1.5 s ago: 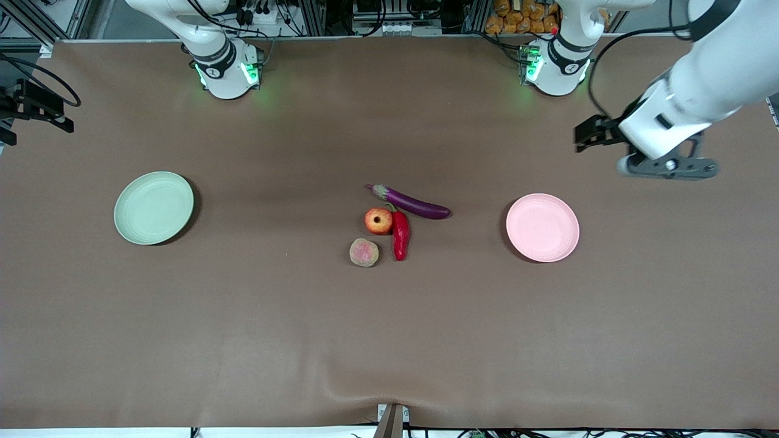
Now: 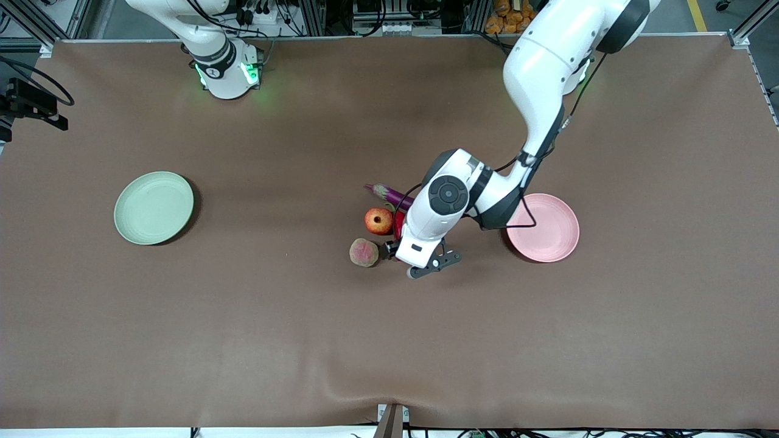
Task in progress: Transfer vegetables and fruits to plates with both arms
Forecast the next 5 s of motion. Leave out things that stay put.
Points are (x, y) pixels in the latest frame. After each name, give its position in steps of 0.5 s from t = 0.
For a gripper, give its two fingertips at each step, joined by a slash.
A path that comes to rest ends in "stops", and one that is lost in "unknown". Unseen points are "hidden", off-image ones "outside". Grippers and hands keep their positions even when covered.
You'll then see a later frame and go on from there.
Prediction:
red chili pepper: (400, 234) hidden hidden hidden hidden (442, 223) hidden hidden hidden hidden hidden
robot's left gripper: (390, 257)/(420, 246) (385, 253)/(415, 243) (388, 253)/(418, 244) (395, 252)/(413, 247) (398, 251)/(407, 248) (433, 252)/(443, 249) (523, 251)/(534, 248) (548, 251)/(558, 250) (558, 243)/(568, 243) (551, 243)/(578, 243) (544, 252)/(579, 244)
robot's right gripper: (13, 137)/(65, 126) (11, 136)/(63, 125) (10, 135)/(62, 125) (11, 136)/(63, 125) (11, 135)/(63, 125) (18, 139)/(69, 128) (68, 177)/(110, 167) (110, 215)/(150, 206) (226, 238)/(260, 249) (307, 248)/(329, 273) (343, 248)/(363, 271)

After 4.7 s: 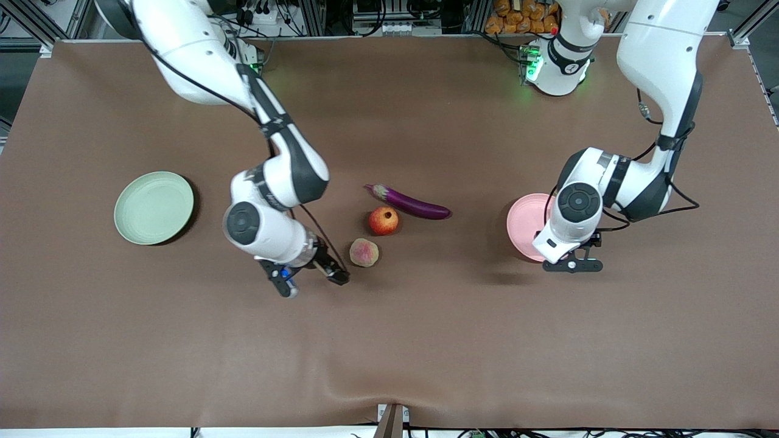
purple eggplant: (410, 203) (410, 203) (410, 203) (410, 203) (410, 203) (410, 203) (415, 196) (426, 178) hidden hidden hidden
pale peach: (364, 252) (364, 252) (359, 252) (320, 248) (220, 231) (156, 213) (150, 193) (158, 179) stops
robot's left gripper: (548, 247)/(584, 246) (541, 256)/(573, 242) (495, 250)/(519, 227) (438, 230)/(450, 201) (418, 223)/(423, 194) (419, 223)/(425, 195) (422, 219)/(425, 204) (438, 195)/(445, 184) (486, 202)/(500, 196) (523, 247)/(538, 244) (531, 247)/(546, 245)
robot's right gripper: (327, 251)/(347, 275) (350, 244)/(369, 267) (354, 245)/(370, 265) (316, 243)/(335, 262) (198, 229)/(224, 240) (141, 215)/(166, 219) (129, 196)/(157, 198) (127, 190)/(156, 193) (194, 188)/(223, 201) (294, 196)/(317, 220) (366, 214)/(381, 242)

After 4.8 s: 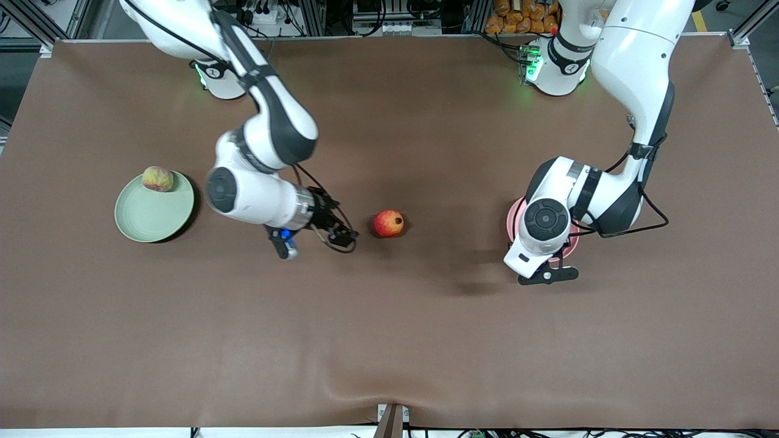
red pomegranate: (388, 223) (389, 223) (388, 221) (360, 220) (290, 212) (214, 206) (166, 206) (166, 207) (170, 209) stops
robot's left gripper: (530, 253)/(545, 250) (531, 241)/(546, 240) (533, 240)/(547, 239) (532, 242)/(546, 240) (530, 244)/(545, 242) (520, 246)/(554, 242) (521, 247)/(555, 243) (528, 250)/(565, 244) (561, 233)/(605, 227) (613, 210)/(659, 204) (614, 180)/(662, 181)
robot's right gripper: (338, 206)/(356, 234) (381, 213)/(395, 240) (381, 212)/(396, 237) (367, 215)/(379, 237) (284, 199)/(303, 220) (178, 202)/(203, 214) (136, 203)/(165, 212) (133, 196)/(167, 203) (115, 213)/(155, 216) (70, 186)/(116, 185) (29, 144)/(80, 142)

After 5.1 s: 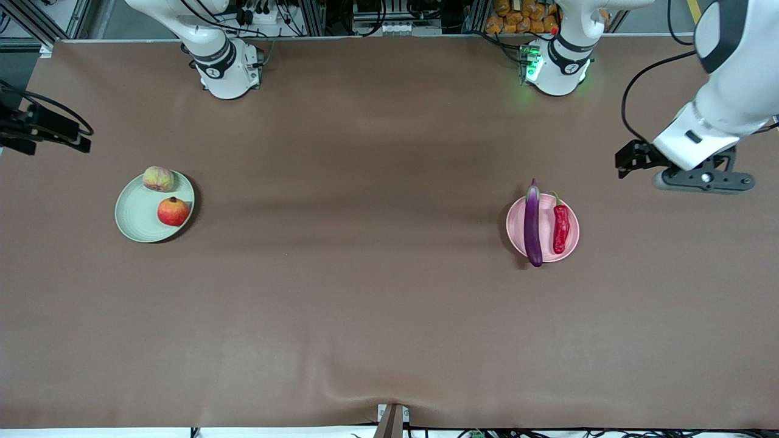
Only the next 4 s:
robot's left gripper: (622, 176)/(670, 179) (628, 147)/(682, 150) (631, 124)/(687, 123) (643, 121)/(699, 123) (640, 130)/(695, 131) (634, 137)/(688, 139) stops
robot's right gripper: (37, 149)/(88, 147) (34, 137)/(85, 137) (23, 131)/(79, 131) (34, 132)/(88, 131) stops

